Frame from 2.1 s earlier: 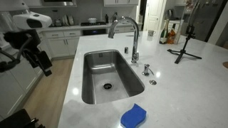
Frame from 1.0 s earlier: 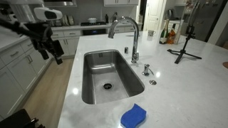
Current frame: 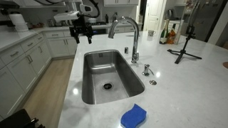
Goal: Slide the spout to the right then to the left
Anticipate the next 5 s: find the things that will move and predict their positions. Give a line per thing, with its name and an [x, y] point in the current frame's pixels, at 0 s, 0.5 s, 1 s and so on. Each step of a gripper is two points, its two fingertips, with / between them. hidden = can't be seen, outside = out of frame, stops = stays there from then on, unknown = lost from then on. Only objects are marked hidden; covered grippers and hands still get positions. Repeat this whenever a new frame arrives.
gripper: [90, 44]/[79, 43] [94, 40]/[85, 39] [99, 35]/[91, 38] [104, 34]/[96, 38] [105, 33]/[97, 38] [110, 28]/[102, 35] [114, 27]/[107, 35] [117, 26]/[110, 35] [119, 25]/[112, 33] [122, 24]/[115, 33] [123, 24]/[115, 32]

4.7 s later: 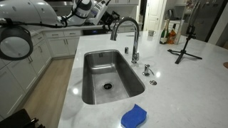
chrome faucet spout: [126, 33] [127, 34] [129, 34] [131, 34] [133, 35] [134, 35] stops
gripper: [122, 24]/[115, 33] [123, 24]/[115, 32] [125, 24]/[116, 32] [124, 25]/[115, 32] [128, 27]/[117, 33] [132, 30]/[121, 35] [139, 33]/[126, 38] [143, 35]/[129, 40] [143, 34]/[129, 40] [142, 34]/[129, 40] [142, 30]/[129, 35]

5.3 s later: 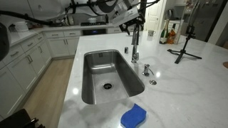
chrome faucet spout: [135, 35] [136, 35] [138, 35] [141, 35] stops
gripper: [143, 29]/[130, 34] [148, 32]/[135, 38] [155, 34]/[142, 41] [156, 34]/[144, 42] [149, 31]/[135, 37] [140, 18]/[124, 26] [118, 19]/[101, 25] [106, 26]/[89, 29] [106, 27]/[89, 30] [106, 27]/[89, 30] [116, 24]/[100, 29]

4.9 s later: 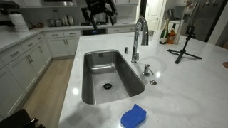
gripper: [113, 25]/[97, 29] [135, 26]/[119, 33] [152, 27]/[135, 34] [155, 28]/[139, 32] [151, 26]/[135, 30] [155, 33]/[139, 37] [158, 33]/[143, 38] [158, 33]/[143, 37] [153, 34]/[140, 37] [149, 37]/[136, 40] [146, 38]/[133, 41]

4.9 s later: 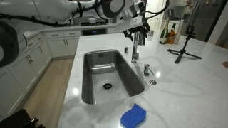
chrome faucet spout: [139, 35] [138, 35] [137, 35] [136, 35] [135, 35] [133, 35] [130, 34] [127, 33] [125, 33] stops
gripper: [146, 38]/[133, 41] [146, 38]/[133, 41] [143, 38]/[130, 41] [140, 38]/[128, 42] [140, 38]/[127, 42] [138, 38]/[126, 40] [134, 33]/[122, 35] [124, 30]/[114, 32] [119, 40]/[110, 41] stops

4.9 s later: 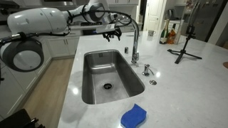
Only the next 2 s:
gripper: [120, 40]/[110, 42] [118, 37]/[109, 39] [115, 33]/[106, 35] [108, 31]/[98, 33] [102, 29]/[91, 31]

